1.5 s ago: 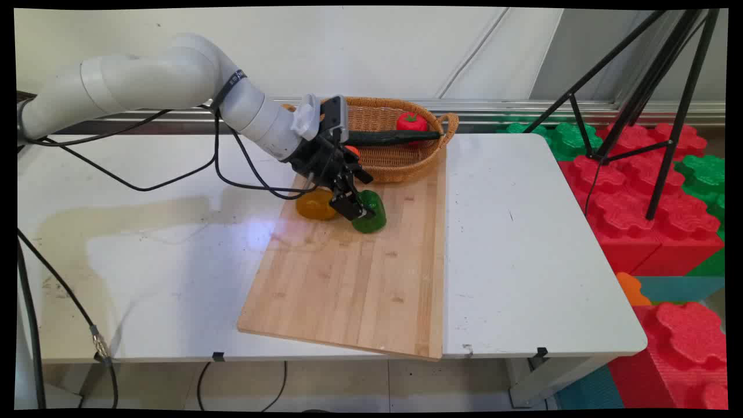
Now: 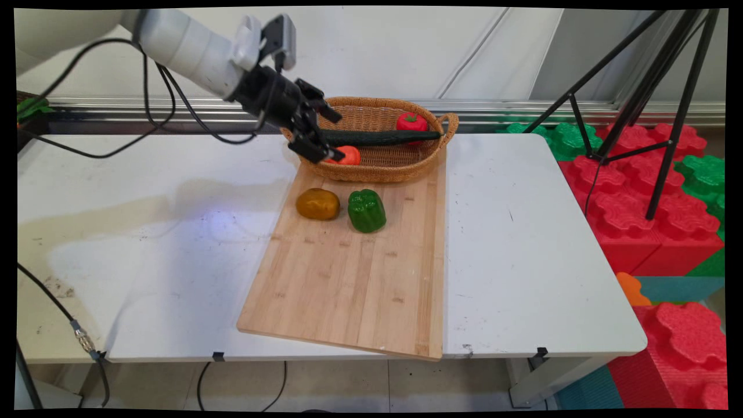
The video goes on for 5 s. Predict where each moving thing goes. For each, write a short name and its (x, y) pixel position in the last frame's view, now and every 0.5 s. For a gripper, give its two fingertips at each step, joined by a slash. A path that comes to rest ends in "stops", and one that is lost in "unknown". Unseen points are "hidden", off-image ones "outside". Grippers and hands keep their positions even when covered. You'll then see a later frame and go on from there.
dark green cucumber: (371, 138) (371, 138) (371, 138) (371, 138) (371, 138) (371, 138) (371, 136) (369, 134) (365, 125) (359, 110) (353, 96)
black robot gripper: (340, 158)/(339, 118) (331, 124)/(328, 86) (341, 119)/(336, 85) (353, 127)/(349, 95) (361, 140)/(361, 110) (371, 149)/(371, 120) (375, 147)/(374, 127) (375, 143)/(374, 127) (370, 134)/(369, 118) (363, 120)/(362, 103) (357, 107)/(356, 91)

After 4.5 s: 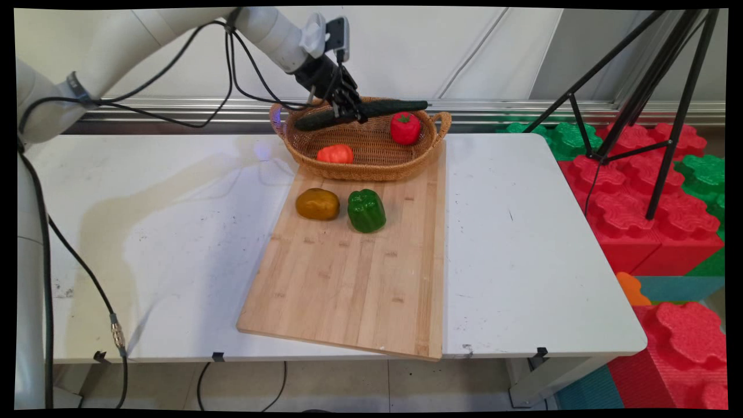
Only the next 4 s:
dark green cucumber: (360, 111) (353, 96) (343, 97) (334, 111) (325, 153) (324, 187) (330, 213) (337, 238) (339, 255)
black robot gripper: (363, 121)/(362, 105) (358, 107)/(357, 91) (347, 109)/(346, 91) (337, 123)/(336, 104) (330, 166)/(329, 145) (329, 200)/(329, 179) (336, 225)/(336, 205) (343, 250)/(344, 231) (342, 266)/(349, 234)

